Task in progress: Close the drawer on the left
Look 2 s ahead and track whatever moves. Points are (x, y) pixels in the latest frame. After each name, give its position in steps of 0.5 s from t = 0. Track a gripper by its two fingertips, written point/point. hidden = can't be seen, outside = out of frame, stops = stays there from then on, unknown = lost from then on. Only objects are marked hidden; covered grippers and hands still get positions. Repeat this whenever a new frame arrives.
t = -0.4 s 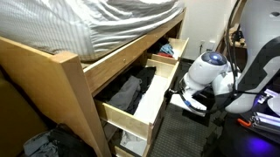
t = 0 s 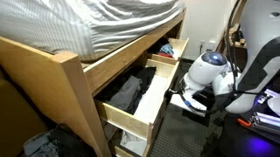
wooden drawer with dark clothes: (136, 98) (136, 98) (125, 93) (117, 89) (113, 87)
gripper: (182, 107)/(167, 101) (182, 107)/(167, 101) (161, 97)/(147, 92) (158, 93)/(145, 87) (157, 93)/(144, 87)

